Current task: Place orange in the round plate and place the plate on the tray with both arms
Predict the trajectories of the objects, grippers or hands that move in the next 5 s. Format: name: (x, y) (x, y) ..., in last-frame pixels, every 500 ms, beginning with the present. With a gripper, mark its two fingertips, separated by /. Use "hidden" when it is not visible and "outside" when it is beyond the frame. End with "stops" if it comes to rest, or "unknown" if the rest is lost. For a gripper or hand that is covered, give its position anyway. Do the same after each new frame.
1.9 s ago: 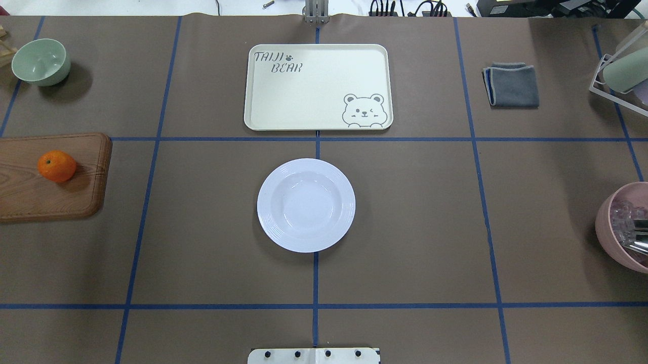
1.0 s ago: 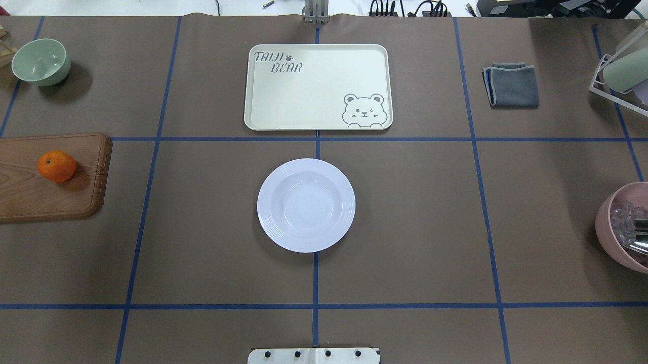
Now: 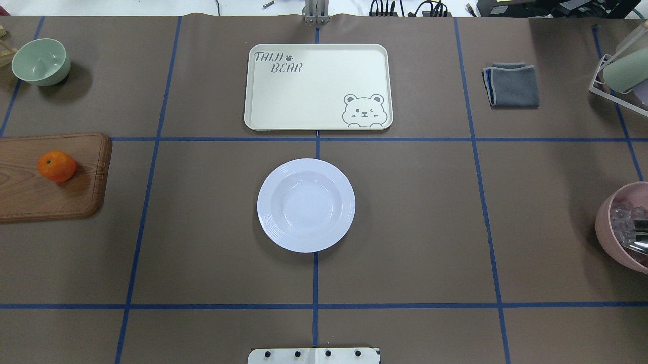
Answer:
orange: (57, 166) (57, 166) (57, 166) (57, 166) (59, 167) (59, 167) (128, 160) (197, 153) hidden hidden hidden
robot's left gripper: outside outside (4, 119)/(39, 124) (33, 154)/(68, 161) (40, 165)/(73, 173) (50, 165)/(75, 172) (83, 128)/(111, 132) (187, 136)/(219, 136) (272, 186)/(304, 184) (295, 210)/(325, 209) (299, 216)/(328, 215)
robot's right gripper: outside (605, 93)/(643, 85) (547, 104)/(586, 104) (530, 111)/(572, 110) (529, 112)/(570, 111) (527, 113)/(568, 112) (521, 118)/(562, 115) stops

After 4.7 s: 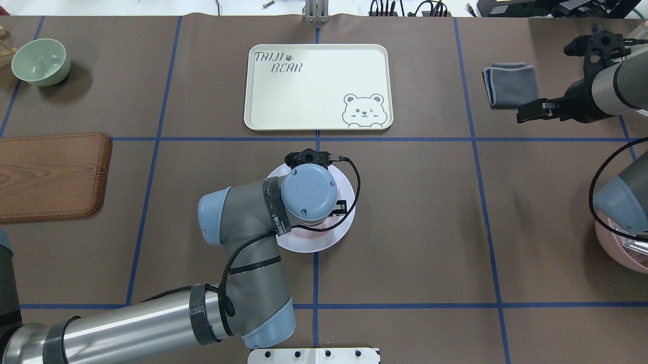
orange: hidden hidden (314, 211) (314, 211) (314, 211) (314, 211) (314, 211) (314, 211) (314, 211) (313, 210) (306, 196)
robot's left gripper: (298, 214)/(327, 214) (297, 214)/(332, 214) (262, 168)/(302, 170) (118, 91)/(158, 103) outside outside outside stops
robot's right gripper: (519, 119)/(560, 117) (519, 119)/(560, 117) (512, 117)/(552, 116) (472, 114)/(509, 124) (421, 134)/(452, 156) (367, 182)/(393, 208) (337, 220)/(358, 245) (331, 224)/(347, 243) (332, 226)/(339, 235) (332, 226)/(337, 232) (332, 224)/(335, 229)

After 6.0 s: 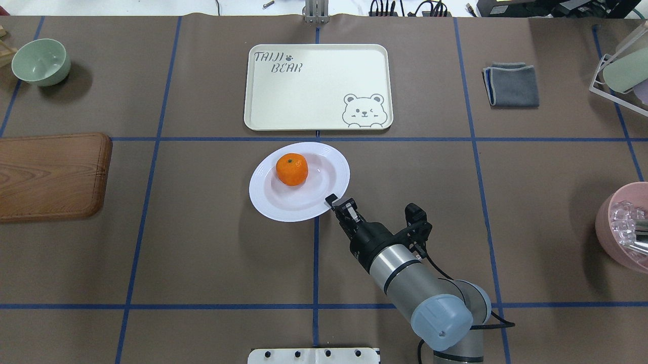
orange: (292, 169) (301, 121) (312, 71) (309, 53) (305, 50) (305, 54) stops
white round plate: (300, 182) (307, 133) (316, 80) (311, 59) (307, 56) (306, 62) stops
robot's right gripper: (329, 194)/(330, 195) (336, 153)/(336, 154) (340, 96)/(340, 98) (329, 71)/(329, 73) (322, 73)/(323, 76) (321, 79)/(332, 106) (360, 82)/(387, 101) (460, 68)/(496, 73) (595, 68)/(636, 61) outside outside

